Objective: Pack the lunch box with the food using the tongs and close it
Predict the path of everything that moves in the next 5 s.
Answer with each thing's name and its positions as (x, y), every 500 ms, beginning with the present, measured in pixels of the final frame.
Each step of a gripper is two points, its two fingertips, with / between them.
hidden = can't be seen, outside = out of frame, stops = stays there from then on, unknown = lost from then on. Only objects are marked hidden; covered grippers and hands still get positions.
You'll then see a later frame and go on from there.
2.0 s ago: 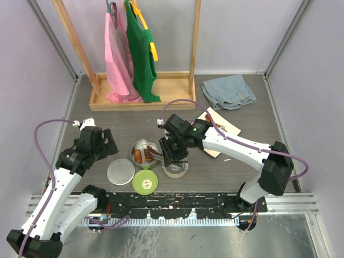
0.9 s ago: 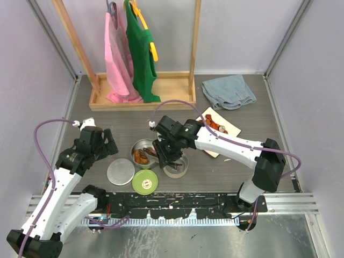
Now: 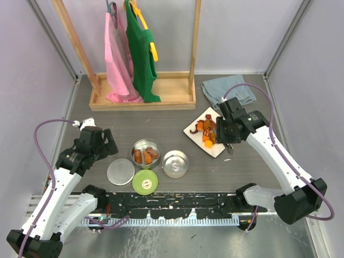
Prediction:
metal tongs: (225, 137) (225, 137) (224, 136) (223, 137) (222, 138) (222, 137) (222, 135) (208, 134) (180, 145) (165, 153) (165, 151)
red sausage: hidden hidden (225, 140) (225, 140) (224, 140) hidden hidden (193, 121) (165, 136) (151, 145) (153, 148)
robot's right gripper: (218, 142)/(227, 142) (219, 143)/(228, 142) (219, 141)/(228, 139) (218, 141)/(225, 140) (216, 143)/(225, 142) (217, 142)/(224, 141) (217, 141)/(224, 141) (205, 140)/(212, 140) (171, 155)/(176, 153) (162, 161)/(168, 158) (164, 159)/(173, 155)

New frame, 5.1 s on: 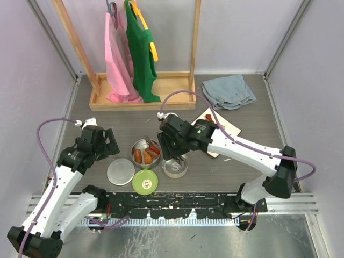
metal tongs: (165, 150) (197, 135) (222, 149) (223, 149) (224, 150) (223, 151) (222, 152) (223, 151) (224, 149) (224, 148) (224, 146)
robot's right gripper: (165, 157)/(174, 153) (194, 141)/(204, 139) (217, 153)/(227, 153) (219, 154)/(229, 154) (219, 155)/(228, 155) (219, 156)/(227, 155) (219, 156)/(227, 156) (220, 154)/(226, 154) (220, 155)/(228, 154) (220, 155)/(229, 154) (221, 150)/(228, 149)

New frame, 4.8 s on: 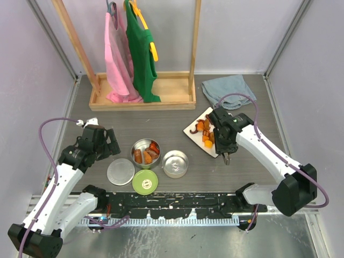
metal tongs: (224, 148) (223, 142) (213, 140) (188, 141) (163, 152) (161, 151) (159, 151) (158, 153) (164, 153) (171, 146) (195, 149)
black and white sushi roll: hidden hidden (201, 129) (170, 132) (146, 148) (145, 147) (143, 147) (142, 146) stops
robot's right gripper: (221, 154)/(228, 153) (221, 148)/(227, 148) (211, 145)/(217, 145) (185, 148)/(190, 147) (162, 158)/(168, 156) (157, 156)/(164, 155) (158, 154)/(166, 153) (155, 159)/(161, 158) (163, 160)/(169, 158) (166, 155)/(173, 153) (208, 149)/(217, 149)

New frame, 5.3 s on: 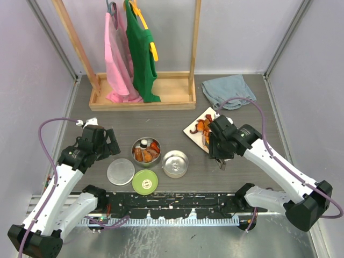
metal tongs: (214, 152) (215, 153) (211, 149) (199, 143) (183, 148) (164, 156) (158, 161) (156, 162) (164, 154) (197, 141) (210, 137)
yellow corn piece: (209, 144) (209, 144) hidden (186, 128) (170, 135) (149, 146) (143, 152) (141, 157) (141, 159) stops
robot's right gripper: (211, 157)/(220, 157) (211, 160)/(219, 160) (212, 151)/(218, 151) (194, 148)/(200, 148) (183, 154)/(189, 154) (161, 164)/(167, 162) (158, 168)/(163, 165) (156, 169)/(163, 166) (161, 163)/(169, 159) (195, 140)/(205, 140) (209, 139)/(219, 139)

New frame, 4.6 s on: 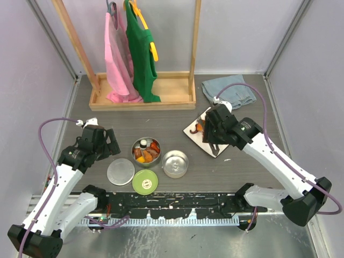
robot's right gripper: (204, 139)/(214, 139) (208, 140)/(218, 141) (205, 141)/(215, 142) (201, 139)/(209, 139) (204, 142)/(214, 141) (207, 142)/(213, 142) (211, 141)/(216, 141) (209, 147)/(215, 146) (206, 148)/(215, 147) (205, 148)/(215, 147) (209, 145)/(214, 144)

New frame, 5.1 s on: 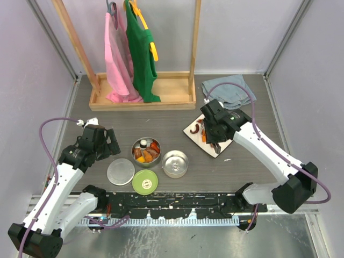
metal tongs: (211, 138) (211, 138) (200, 139) (174, 147) (168, 150) (163, 153) (161, 155) (160, 156) (159, 157) (160, 160) (163, 160)
orange food chunk: (205, 138) (205, 138) (190, 133) (159, 142) (155, 147) (150, 151) (149, 154) (148, 156) (147, 157) stops
robot's right gripper: (209, 142)/(214, 141) (209, 141)/(215, 141) (200, 144)/(205, 143) (171, 154)/(176, 152) (162, 163)/(166, 160) (161, 161)/(167, 156) (160, 165)/(165, 161) (163, 164)/(168, 161) (157, 167)/(163, 161) (163, 168)/(168, 165) (161, 167)/(166, 162)

